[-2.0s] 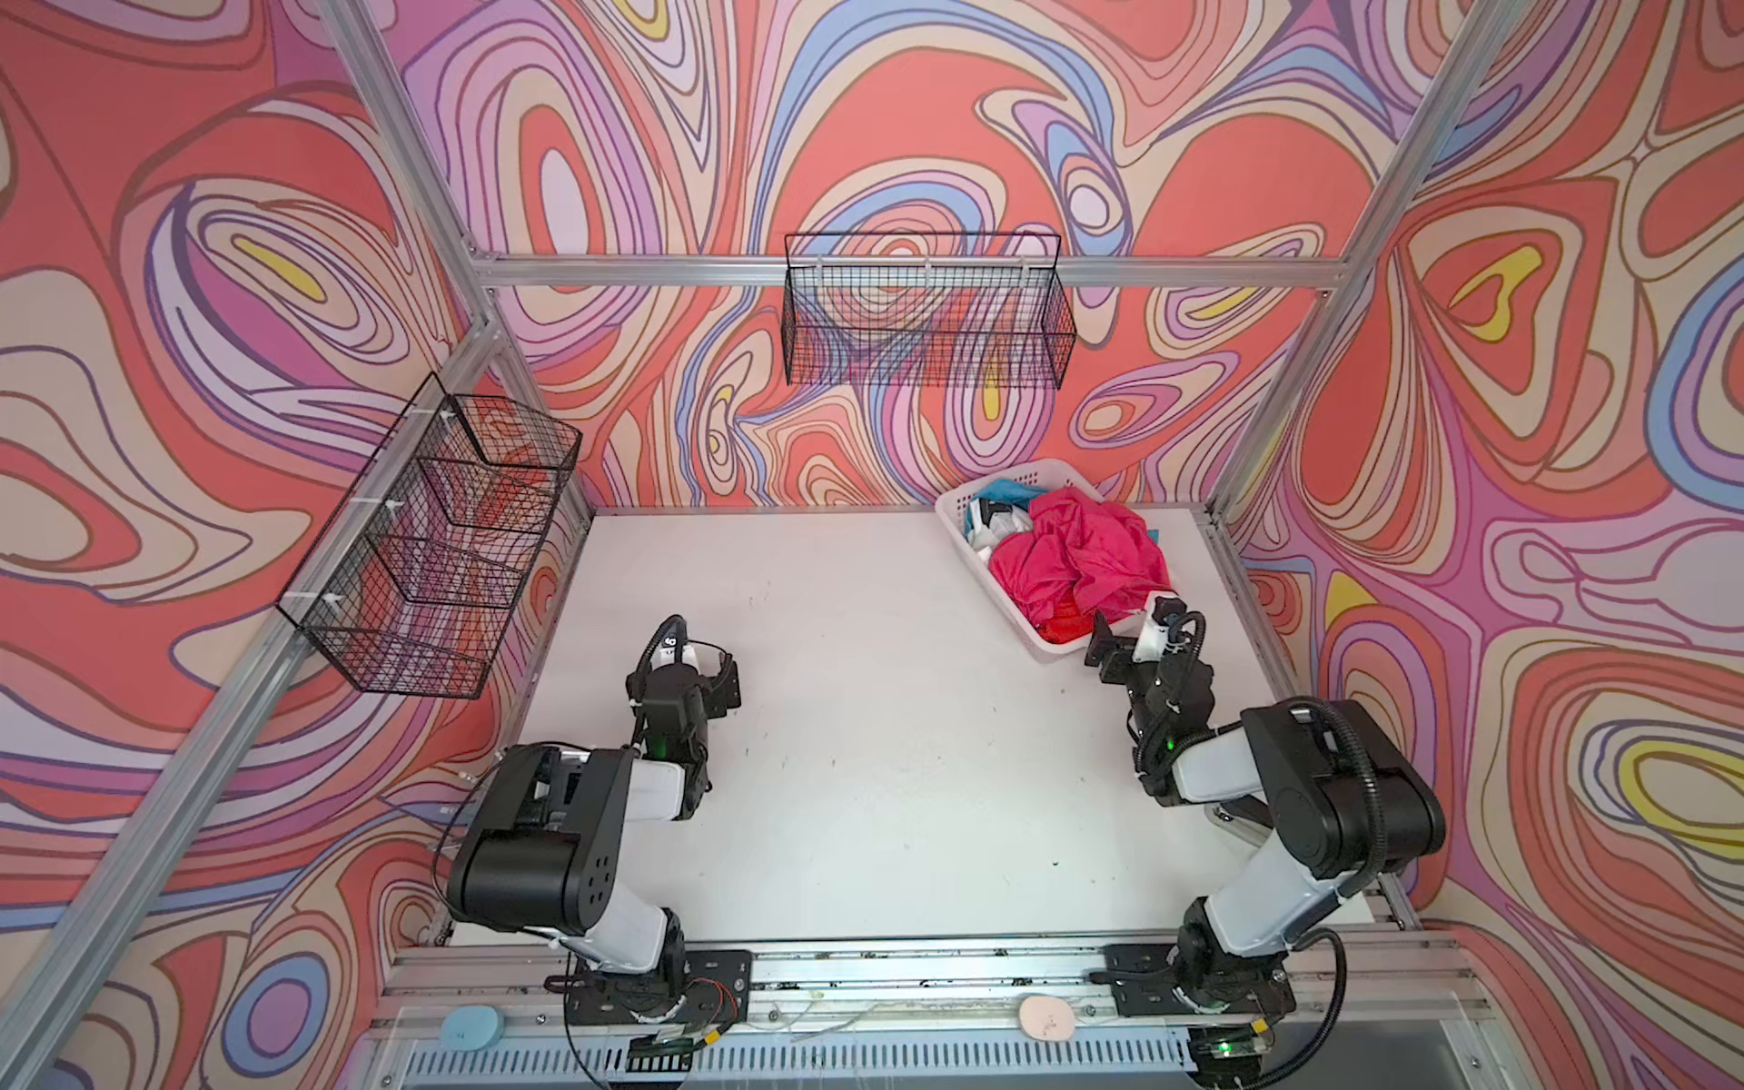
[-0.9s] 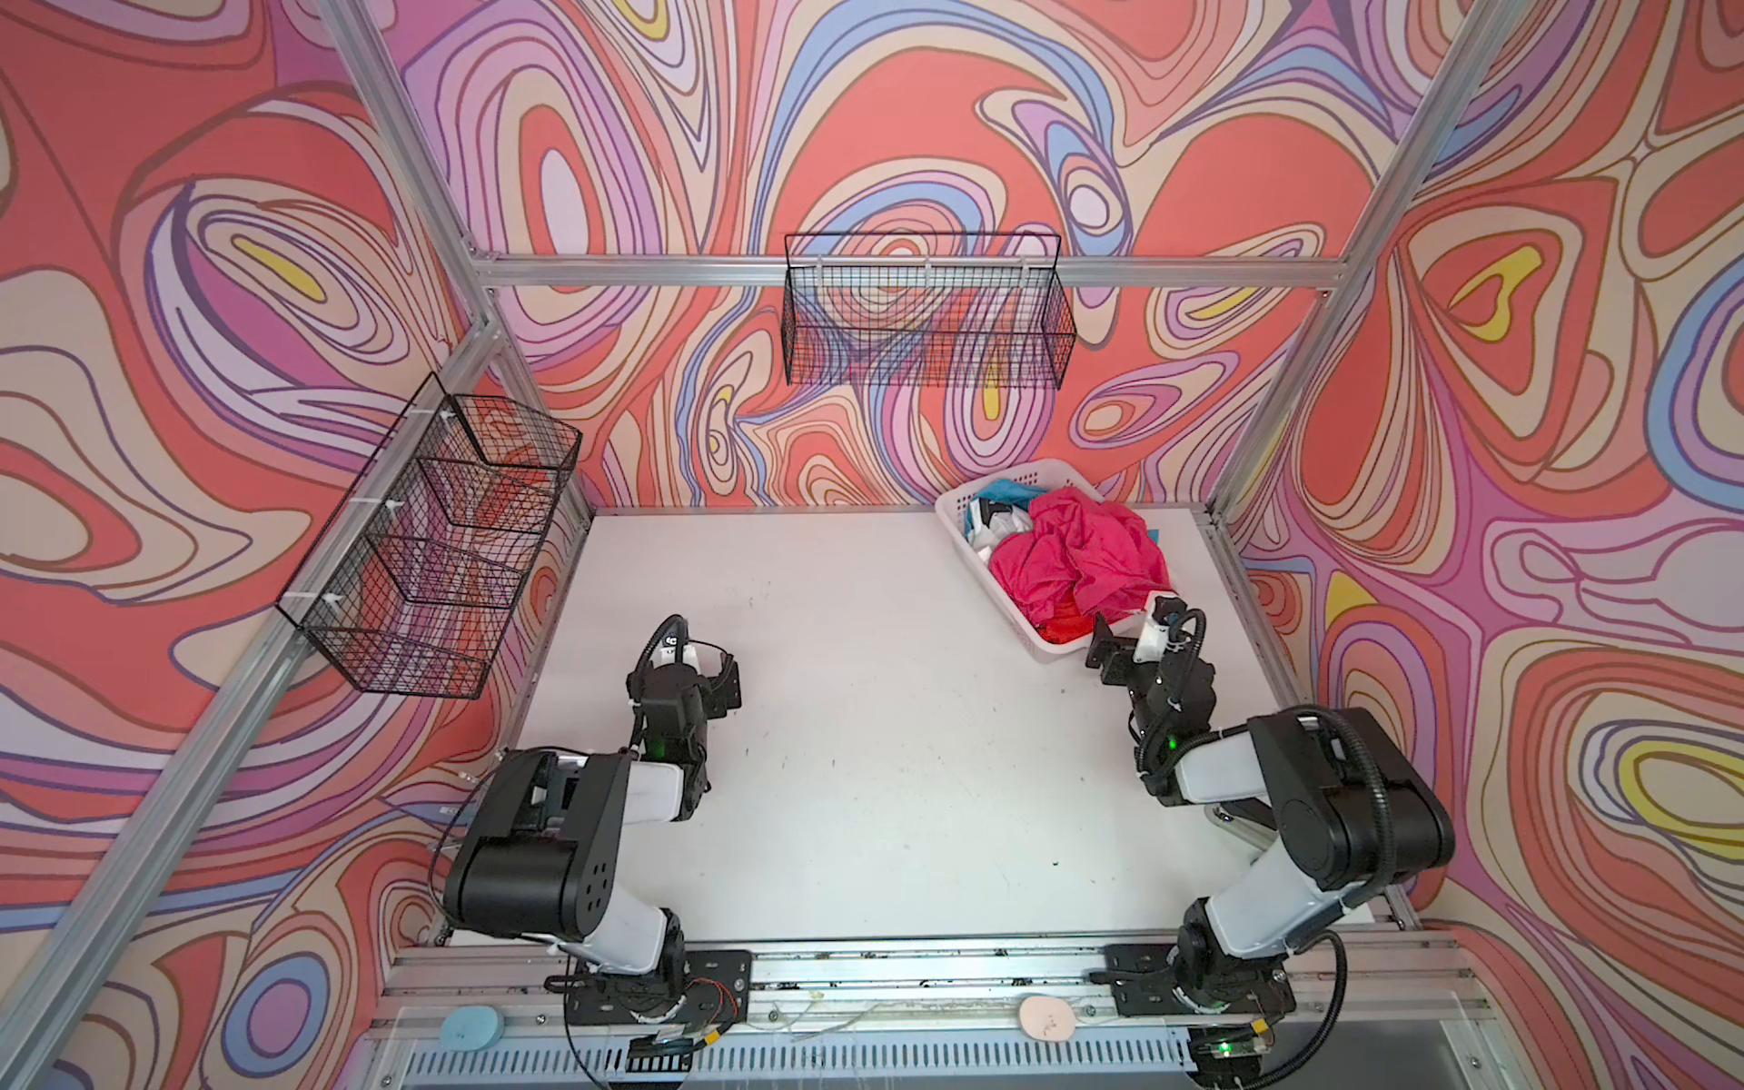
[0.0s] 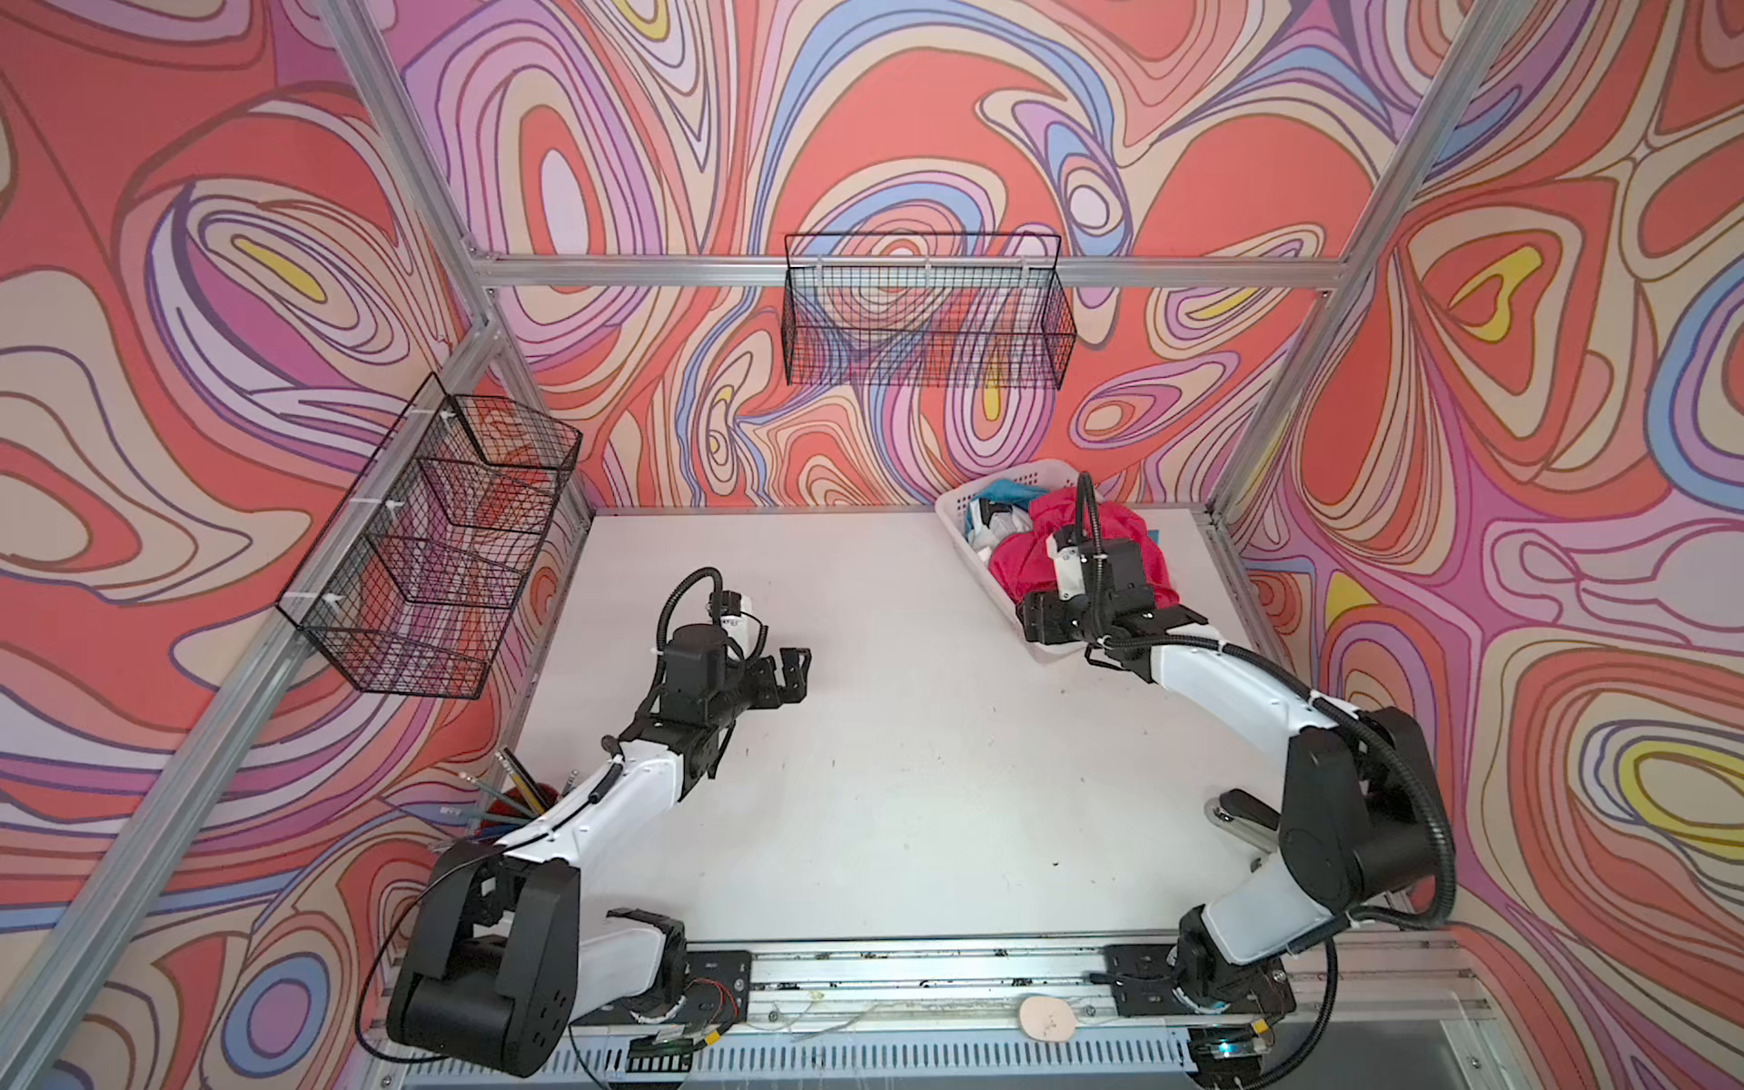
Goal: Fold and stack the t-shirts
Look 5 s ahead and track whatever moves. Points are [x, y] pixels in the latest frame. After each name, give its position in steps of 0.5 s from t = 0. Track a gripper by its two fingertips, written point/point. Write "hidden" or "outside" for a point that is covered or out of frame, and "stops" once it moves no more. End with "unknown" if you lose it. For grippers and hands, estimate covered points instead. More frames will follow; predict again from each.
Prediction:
pink t-shirt: [1079, 556] [1090, 553] [1221, 564] [1243, 570] [1243, 570] [1207, 578] [1200, 529] [1112, 469] [1001, 531] [970, 684] [970, 684]
white laundry basket with clothes: [1055, 561] [1060, 559] [1180, 567] [1207, 570] stops
robot's left gripper: [751, 657]/[808, 654] [756, 659]/[814, 655] [767, 645]/[824, 642] [777, 648]/[831, 646] [776, 646]/[832, 645] [779, 659]/[834, 659] [780, 655]/[835, 655] [783, 644]/[838, 645] [737, 623]/[801, 618] [736, 656]/[798, 649] [769, 678]/[819, 668]
robot's right gripper: [1016, 609]/[1063, 604] [1011, 624]/[1024, 621] [1101, 614]/[1107, 613] [1129, 614]/[1135, 613] [1126, 562]/[1174, 555] [1213, 582]/[1254, 588] [1247, 493]/[1252, 494] [1159, 346]/[1164, 346] [1013, 435]/[1016, 434] [1042, 615]/[1089, 617] [1015, 650]/[1061, 648]

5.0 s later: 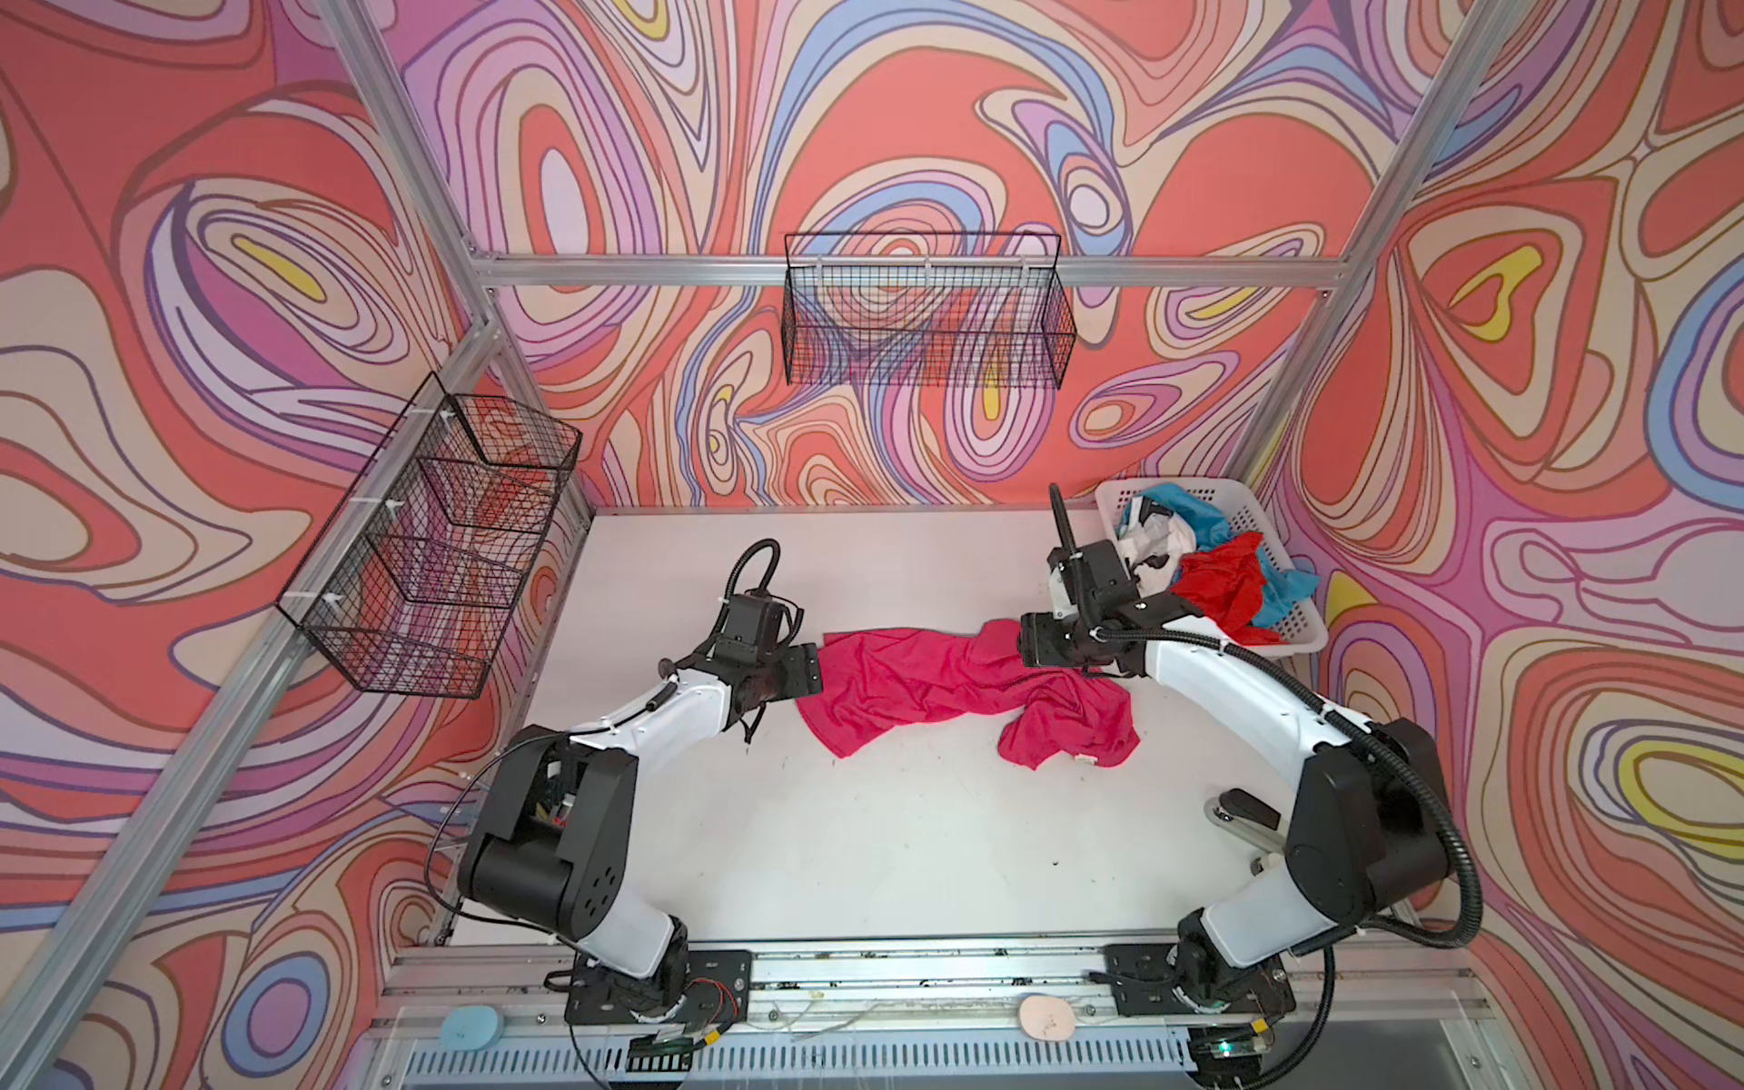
pink t-shirt: [970, 684] [970, 684] [970, 684] [967, 683] [966, 671] [952, 652] [940, 654] [935, 654] [905, 643] [900, 635] [877, 694]
robot's left gripper: [769, 677]/[819, 668] [772, 685]/[820, 675] [772, 688]/[820, 677] [778, 648]/[823, 640] [804, 673]/[805, 673] [776, 648]/[777, 648] [764, 659]/[765, 659] [762, 657]/[763, 657] [737, 587]/[738, 587] [678, 507]/[679, 507] [737, 598]/[740, 597]
robot's right gripper: [1016, 644]/[1062, 643] [969, 667]/[1008, 653] [990, 656]/[991, 655] [994, 580]/[995, 580] [997, 558]/[999, 557] [1028, 496]/[1068, 489] [1042, 683]/[1083, 684] [1023, 736]/[1032, 736] [1065, 578]/[1066, 578] [1146, 507]/[1148, 507] [1093, 626]/[1095, 626]

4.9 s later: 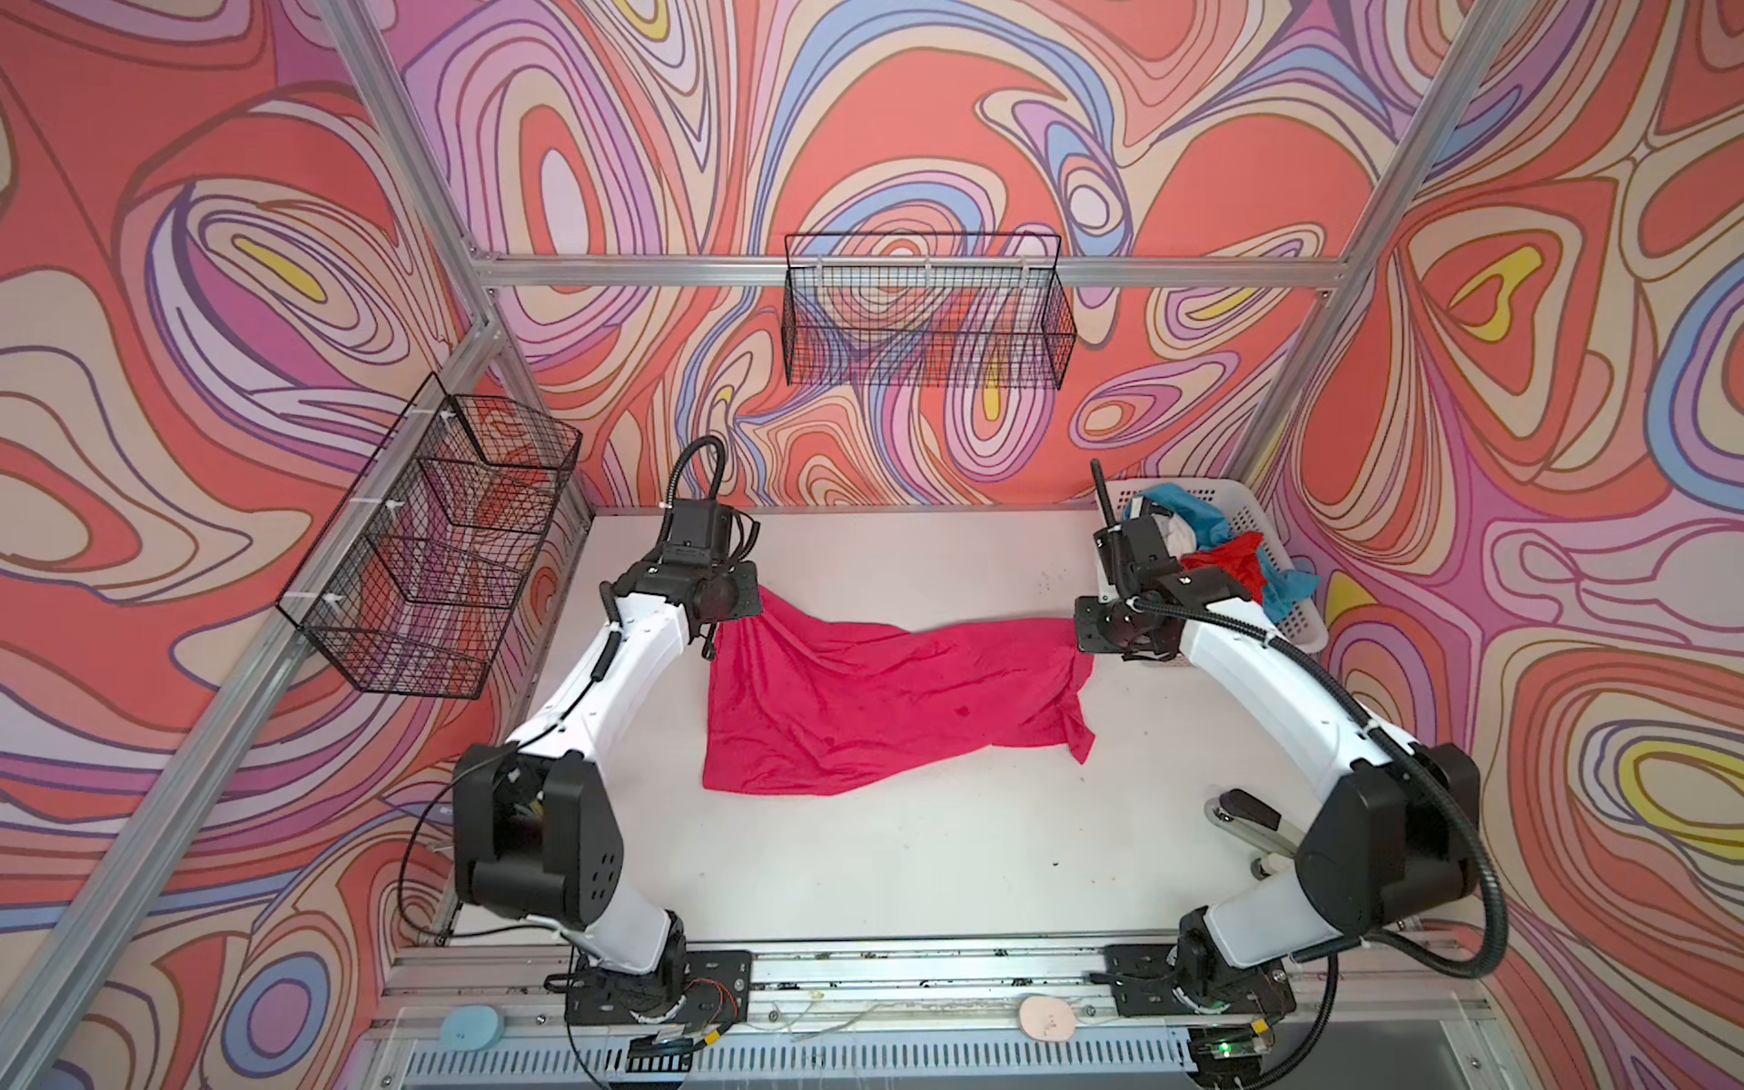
pink t-shirt: [877, 695] [877, 692] [877, 689] [875, 689] [872, 689] [872, 689] [942, 651] [971, 631] [963, 634] [921, 685] [913, 666]
robot's left gripper: [735, 591]/[736, 591] [696, 649]/[747, 631] [696, 760]/[736, 734] [698, 762]/[737, 736] [700, 774]/[732, 752] [710, 794]/[724, 784] [704, 647]/[704, 646] [664, 556]/[665, 556] [609, 482]/[610, 482] [721, 510]/[721, 510] [747, 551]/[760, 539]
robot's right gripper: [1095, 631]/[1097, 631] [1075, 624]/[1112, 626] [1077, 742]/[1112, 753] [1061, 750]/[1081, 753] [1080, 719]/[1081, 719] [1083, 706]/[1084, 706] [1105, 576]/[1107, 576] [1226, 464]/[1229, 465] [1364, 382]/[1367, 382] [1163, 476]/[1165, 477] [1075, 501]/[1088, 503]

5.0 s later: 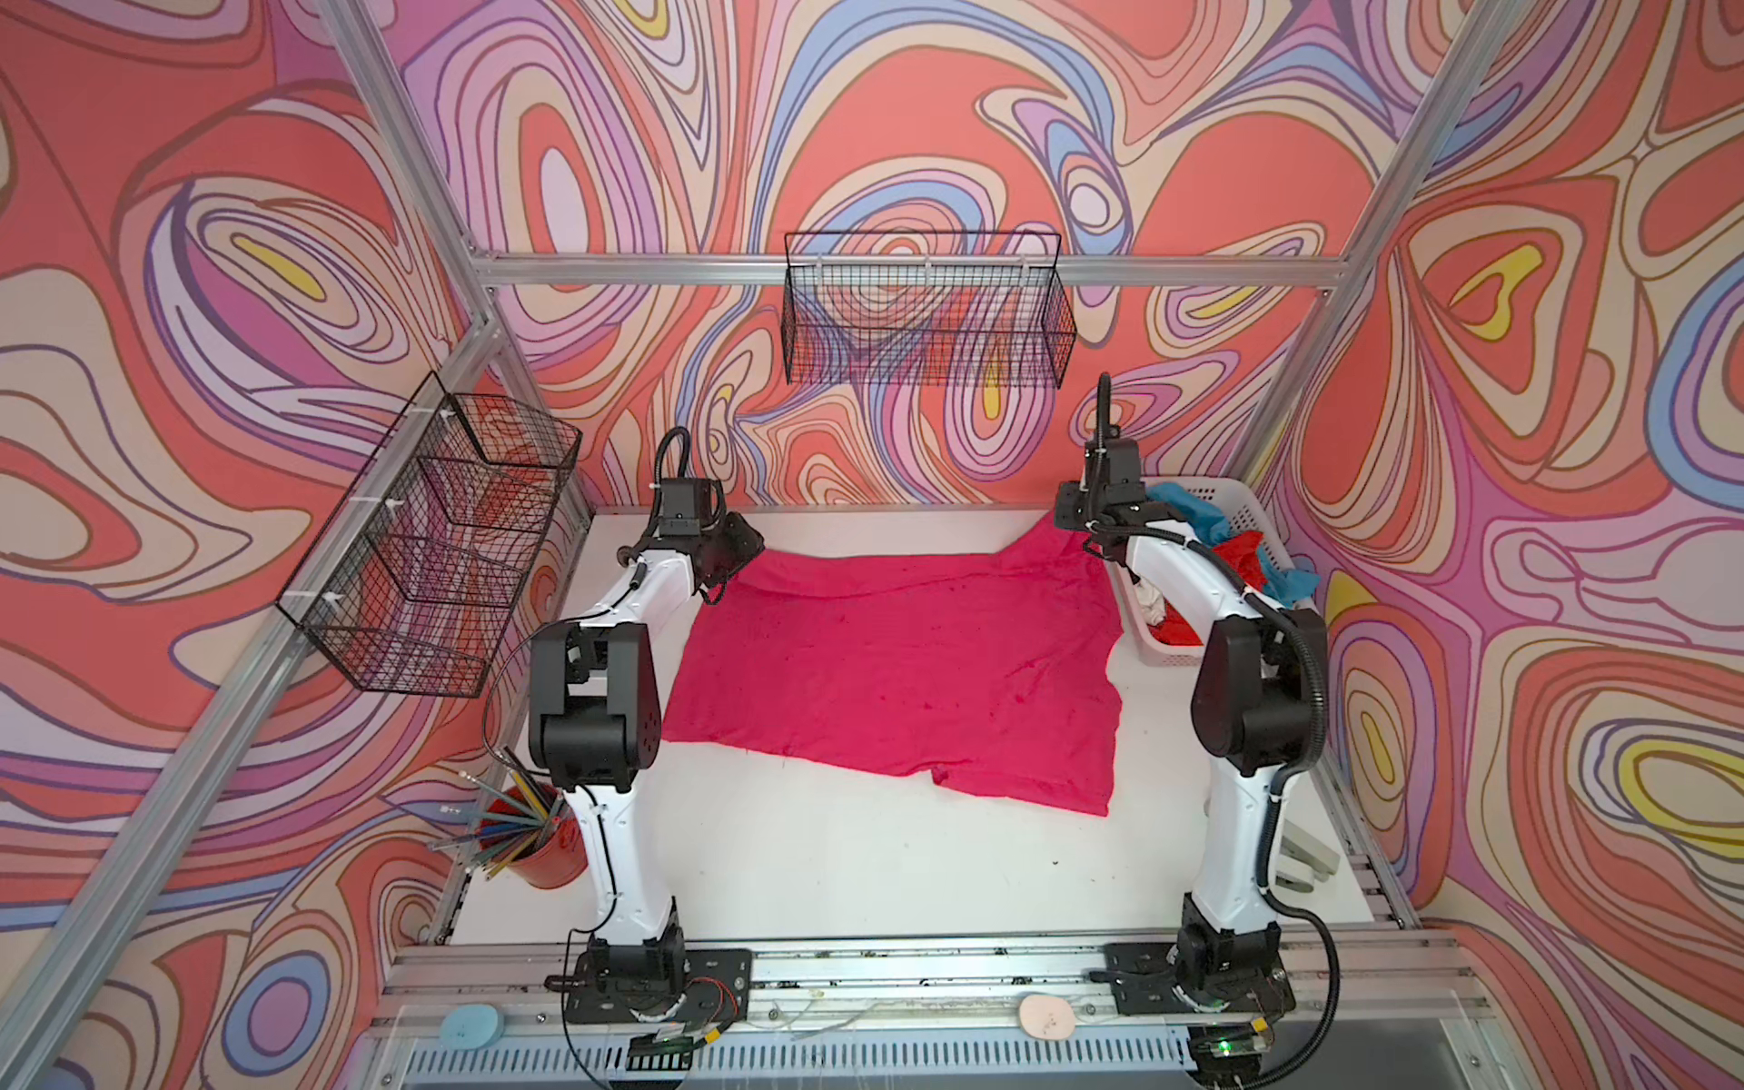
robot's left gripper: [743, 553]/[762, 536] [710, 639]/[744, 610] [706, 729]/[738, 699] [681, 739]/[712, 711] [678, 762]/[701, 741] [692, 737]/[693, 737] [674, 691]/[674, 690] stops
robot's right gripper: [1069, 498]/[1089, 501] [1065, 596]/[1098, 604] [1048, 738]/[1080, 749] [1031, 659]/[1062, 668] [1069, 691]/[1106, 703] [1073, 718]/[1106, 733] [1099, 716]/[1100, 716] [1064, 663]/[1078, 670] [1077, 710]/[1104, 720] [1082, 721]/[1106, 728] [1093, 723]/[1094, 723]

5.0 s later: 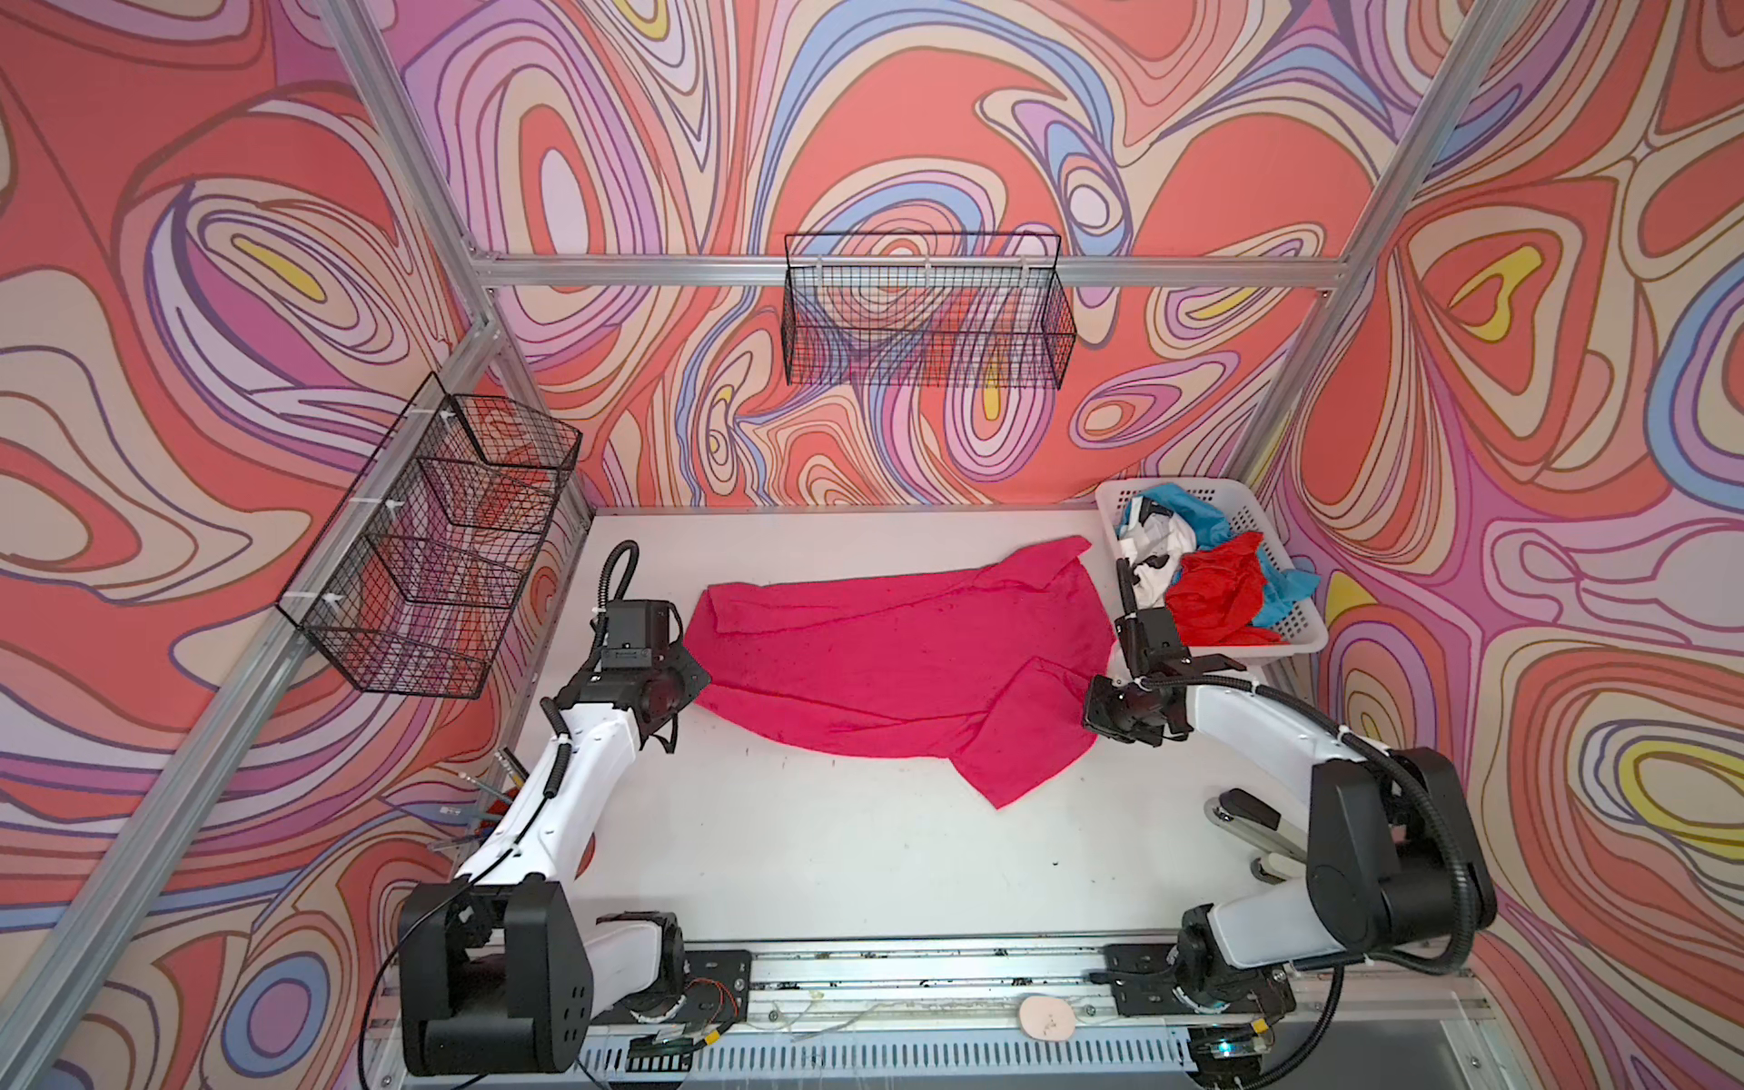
pink t-shirt: [921, 662] [926, 657] [940, 695] [940, 695] [940, 695] [940, 695] [940, 695] [940, 695] [944, 687] [951, 670] [886, 580]
robot's left gripper: [681, 683]/[681, 682] [679, 655]/[679, 655] [678, 655]/[679, 655] [680, 663]/[681, 662] [682, 668]/[682, 667] [682, 668]/[683, 667] [682, 667]/[683, 667] [682, 667]/[683, 667] [684, 668]/[685, 667] [673, 581]/[674, 581] [623, 395]/[624, 394]
robot's right gripper: [1093, 723]/[1093, 723] [1103, 679]/[1104, 680] [1094, 784]/[1105, 789] [1091, 795]/[1109, 806] [1097, 811]/[1099, 812] [1077, 789]/[1078, 789] [1070, 823]/[1099, 840] [1077, 814]/[1106, 828] [1082, 807]/[1083, 807] [1101, 612]/[1102, 612] [1225, 365]/[1227, 366]

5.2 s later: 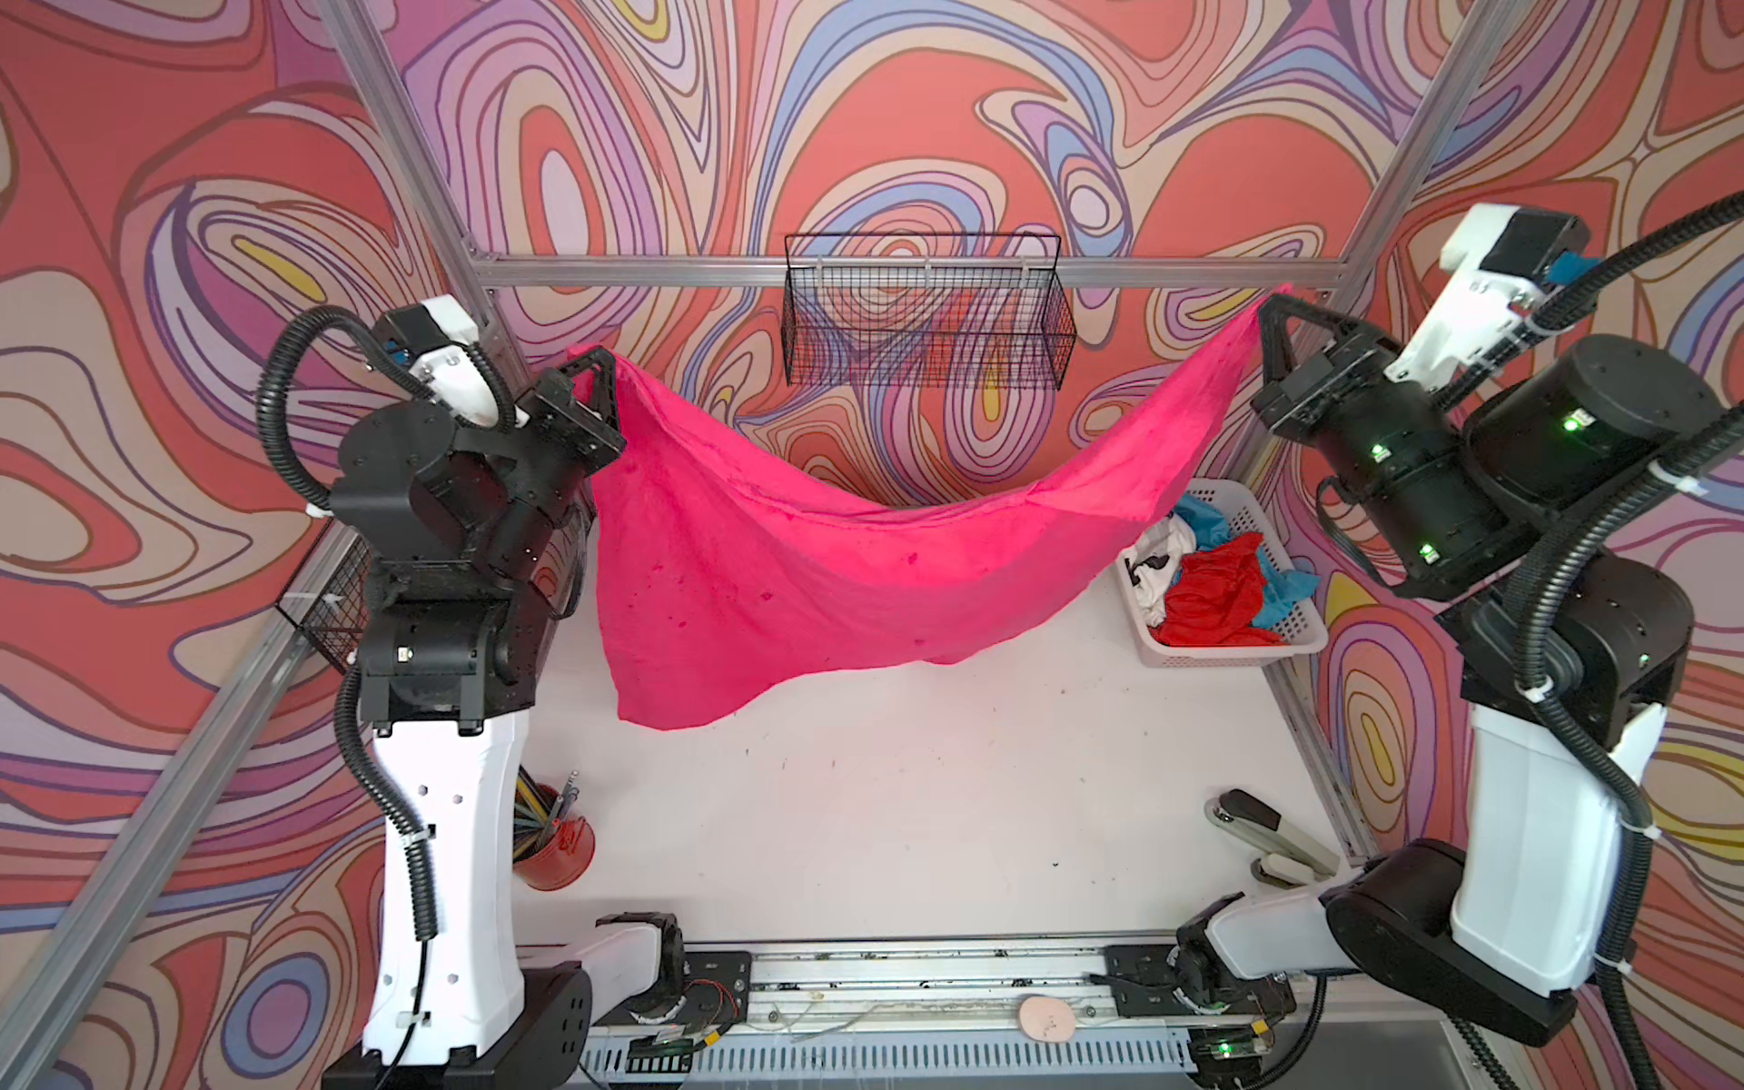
pink t-shirt: [864, 550] [943, 510] [951, 401] [979, 449] [940, 612] [932, 650] [927, 674] stops
robot's left gripper: [608, 355]/[609, 355] [649, 290]/[650, 290] [670, 229]/[670, 228] [665, 368]/[665, 368] [731, 666]/[732, 666] [707, 717]/[708, 716] [695, 774]/[695, 773] [675, 800]/[698, 768] [686, 654]/[709, 633] [727, 603]/[742, 595] [722, 613]/[735, 607]
robot's right gripper: [1262, 303]/[1264, 304] [1256, 197]/[1258, 198] [1271, 163]/[1273, 164] [1281, 312]/[1283, 312] [1131, 681]/[1132, 682] [1131, 763]/[1132, 764] [1162, 800]/[1163, 801] [1147, 809]/[1168, 831] [1047, 712]/[1074, 723] [1040, 691]/[1066, 701] [1040, 690]/[1066, 701]

